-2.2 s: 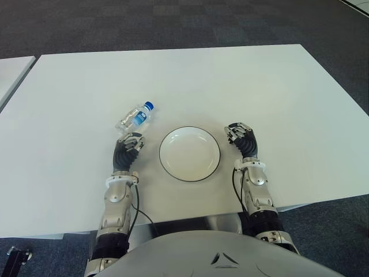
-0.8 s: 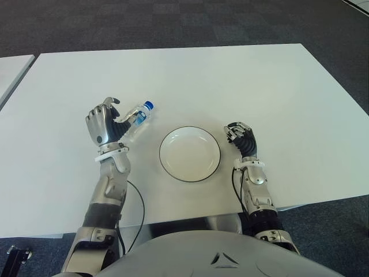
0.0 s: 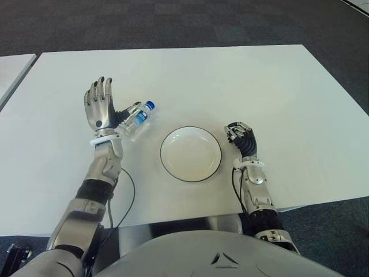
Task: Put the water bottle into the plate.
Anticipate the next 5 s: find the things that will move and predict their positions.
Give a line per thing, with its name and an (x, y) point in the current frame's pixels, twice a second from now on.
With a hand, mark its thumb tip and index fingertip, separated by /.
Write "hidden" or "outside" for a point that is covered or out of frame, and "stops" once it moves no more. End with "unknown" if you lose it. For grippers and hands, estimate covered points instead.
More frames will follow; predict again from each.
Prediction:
clear water bottle with blue cap: (135, 118) (135, 118) (137, 116) (139, 113) (140, 112) (140, 113) (139, 113) (138, 114) (136, 113) (136, 114) (143, 115)
left robot hand: (140, 103)/(110, 79) (145, 113)/(126, 89) (149, 116)/(131, 94) (152, 119)/(136, 98) (153, 121)/(138, 102) (151, 123)/(136, 105) (149, 123)/(134, 106) (148, 122)/(132, 106) (147, 122)/(130, 106) (148, 123)/(130, 108) (156, 127)/(138, 108)

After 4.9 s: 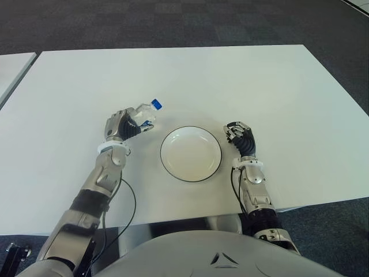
clear water bottle with blue cap: (140, 115) (155, 115) (180, 134) (194, 149) (202, 163) (200, 160) (193, 149) (187, 147) (189, 143) (183, 138) (178, 135)
white plate with dark rim: (190, 154) (190, 154) (190, 154) (190, 154) (190, 153) (188, 150) (181, 142) (176, 139) stops
left robot hand: (153, 126)/(134, 109) (170, 128)/(151, 106) (191, 149)/(176, 121) (202, 167)/(193, 135) (208, 180)/(202, 150) (207, 175)/(200, 146) (201, 163)/(191, 137) (198, 159)/(186, 134) (197, 157)/(190, 122) (194, 153)/(182, 119) (192, 146)/(175, 116)

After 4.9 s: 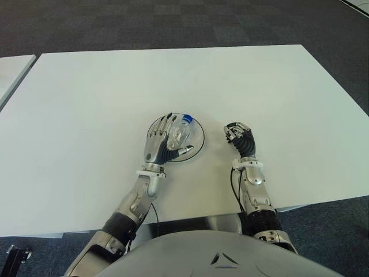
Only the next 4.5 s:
left robot hand: (193, 147)/(176, 116) (191, 144)/(172, 115) (183, 137)/(159, 112) (164, 135)/(144, 117) (143, 134)/(128, 123) (125, 132)/(116, 128) (130, 131)/(122, 128) (139, 133)/(133, 129) (150, 135)/(144, 130) (154, 136)/(148, 132)

